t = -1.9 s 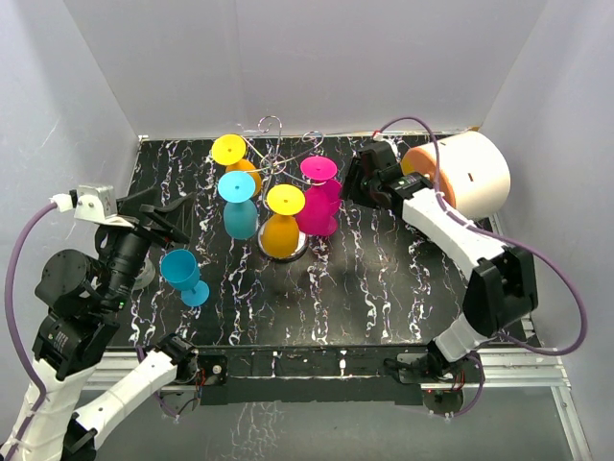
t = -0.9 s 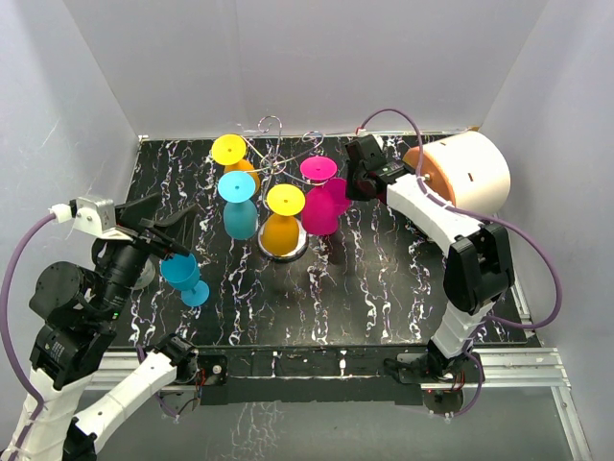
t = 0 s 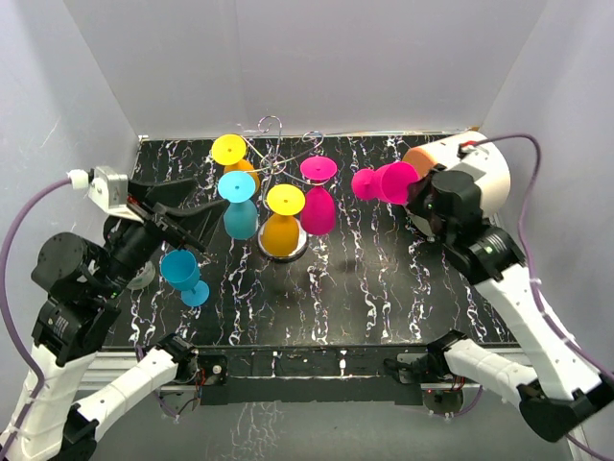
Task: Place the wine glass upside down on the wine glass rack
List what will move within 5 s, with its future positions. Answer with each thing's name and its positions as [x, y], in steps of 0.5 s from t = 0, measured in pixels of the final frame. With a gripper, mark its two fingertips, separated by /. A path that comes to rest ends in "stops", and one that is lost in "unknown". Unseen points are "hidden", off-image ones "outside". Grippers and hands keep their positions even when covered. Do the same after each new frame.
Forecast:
pink wine glass: [389, 183] [410, 186] [416, 174] [419, 162] [416, 158] [418, 154] [407, 155] [399, 155] [394, 155] [373, 174] [354, 198]
robot's left gripper: [199, 180]/[229, 197] [272, 162]/[285, 166] [338, 150]/[345, 138] [354, 145]/[358, 135] [361, 137]/[365, 127] [377, 141]/[381, 129] [375, 132]/[378, 122] [379, 124]/[380, 120] [378, 120]/[379, 118] [358, 131]/[359, 131] [356, 176]/[357, 179]
robot's right gripper: [412, 184]/[414, 186] [435, 192]/[437, 192] [449, 179]/[451, 180] [445, 171]/[447, 171] [442, 167]/[443, 167] [442, 164]/[443, 164] [432, 166]/[433, 166] [419, 170]/[421, 170] [414, 180]/[424, 181] [431, 203]/[450, 202] [399, 200]/[418, 194]

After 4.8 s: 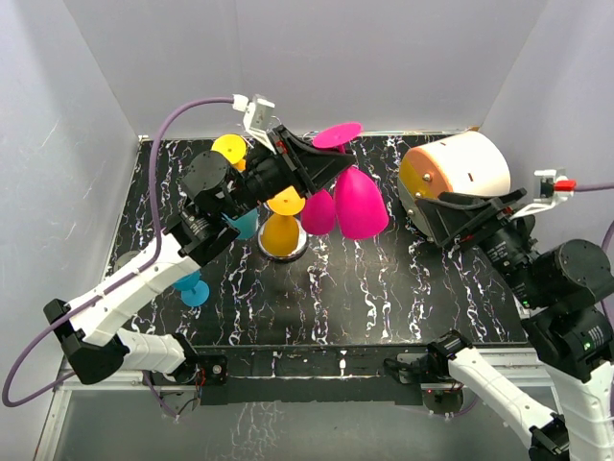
pink wine glass: [356, 190] [350, 214] [344, 237] [347, 235] [356, 219] [368, 200] [372, 193] [372, 193] [369, 183] [356, 145] [349, 138]
robot's left gripper: [353, 154]/[354, 156] [356, 212]/[357, 215] [355, 220]/[356, 223] [362, 220]/[362, 224] [365, 206]/[366, 225] [357, 204]/[362, 225] [356, 191]/[360, 196] [368, 181]/[369, 181] [372, 167]/[373, 167] [357, 117]/[357, 116] [351, 103]/[352, 102]
robot's right gripper: [418, 197]/[439, 192] [393, 203]/[405, 199] [378, 201]/[385, 200] [368, 205]/[372, 205] [369, 204]/[370, 205] [378, 189]/[378, 189] [380, 186]/[381, 187] [378, 188]/[379, 188] [391, 185]/[399, 189] [416, 185]/[425, 190] [415, 186]/[425, 192]

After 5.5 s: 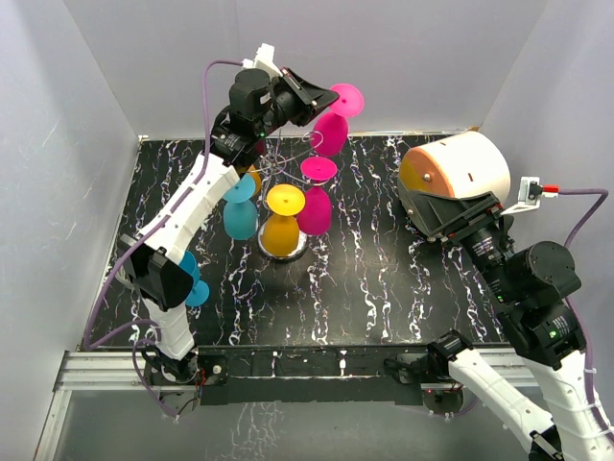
pink wine glass: [333, 125] [316, 130] [303, 140] [297, 144] [297, 146] [296, 147] [302, 153] [311, 159] [315, 154] [316, 150] [311, 151]
robot's left gripper: [336, 96]/[337, 95] [320, 102]/[321, 102] [307, 107]/[308, 106] [301, 116]/[301, 116] [296, 120]/[297, 119] [297, 122]/[298, 121] [304, 127]/[305, 126] [310, 136]/[310, 135] [324, 129]/[325, 128] [323, 121]/[324, 120] [317, 122]/[319, 121]

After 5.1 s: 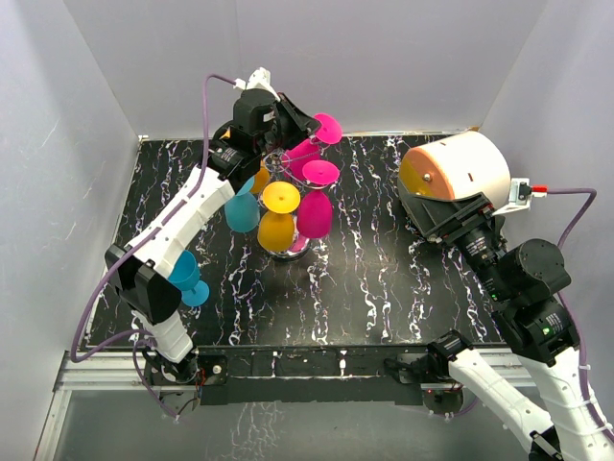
pink wine glass: [310, 151] [310, 155] [316, 161] stops
blue wine glass: [184, 276] [184, 276] [184, 276] [184, 276] [184, 276] [184, 276] [187, 276] [195, 261] [234, 266] [282, 221] [300, 158]
robot's left gripper: [316, 123]/[317, 122] [306, 122]/[311, 119] [285, 117]/[295, 111] [221, 124]/[239, 117] [183, 216]/[203, 209] [186, 271]/[202, 263] [194, 265]/[200, 262] [201, 255]/[202, 254] [234, 258]/[235, 258] [267, 226]/[267, 227] [277, 167]/[278, 168]
robot's right gripper: [404, 193]/[416, 200] [405, 194]/[418, 201] [403, 193]/[416, 200] [398, 191]/[411, 199] [385, 192]/[400, 201] [379, 193]/[394, 203] [381, 194]/[396, 203] [381, 194]/[396, 203] [380, 192]/[394, 203] [378, 196]/[392, 201] [401, 199]/[408, 189]

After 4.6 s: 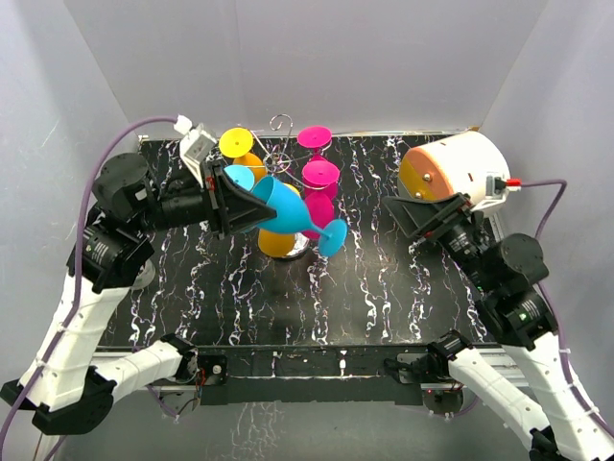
blue wine glass: [292, 212] [310, 156] [359, 145] [378, 151] [379, 155] [380, 158] [388, 169] [393, 199] [391, 221] [384, 231] [381, 236]
robot's left gripper: [276, 210]/[276, 211] [280, 153]/[280, 154] [344, 147]/[345, 148] [370, 163]/[370, 164] [374, 171]/[375, 172] [372, 177]/[372, 179] [344, 174]/[353, 191] [334, 178]/[349, 191] [349, 191]/[364, 197] [349, 194]/[364, 196] [367, 209]/[376, 209]
robot's right gripper: [385, 196]/[397, 197] [402, 198]/[407, 189] [403, 178]/[399, 185] [419, 158]/[410, 175] [407, 150]/[401, 161] [407, 146]/[404, 152] [416, 148]/[413, 153] [417, 172]/[419, 173] [394, 199]/[398, 196] [378, 216]/[382, 211] [372, 222]/[376, 216]

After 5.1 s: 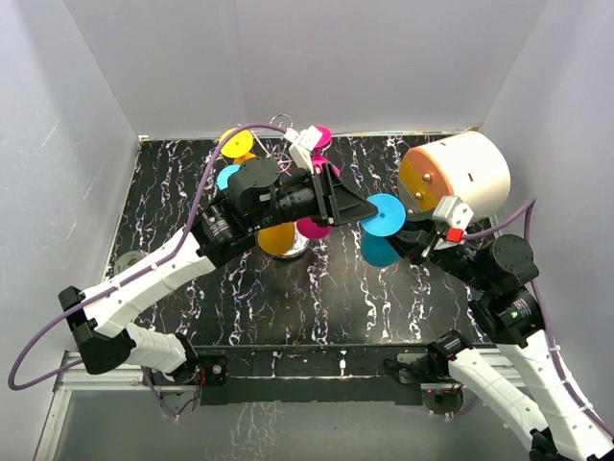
blue wine glass: [381, 236] [383, 230] [377, 190] [356, 125] [317, 95] [276, 69] [266, 98] [261, 125] stops
robot's left gripper: [371, 210]/[377, 209] [381, 208]/[382, 208] [374, 178]/[374, 178] [352, 101]/[352, 101] [312, 62]/[312, 62] [263, 43]/[263, 42] [256, 69]/[257, 68] [252, 100]/[252, 99] [249, 98]/[250, 97] [252, 99]/[252, 98] [255, 104]/[256, 103]
robot's right gripper: [372, 222]/[375, 216] [376, 219]/[381, 212] [382, 232]/[406, 203] [404, 221]/[433, 195] [407, 221]/[434, 197] [405, 223]/[432, 200] [408, 217]/[436, 198] [408, 214]/[436, 198] stops

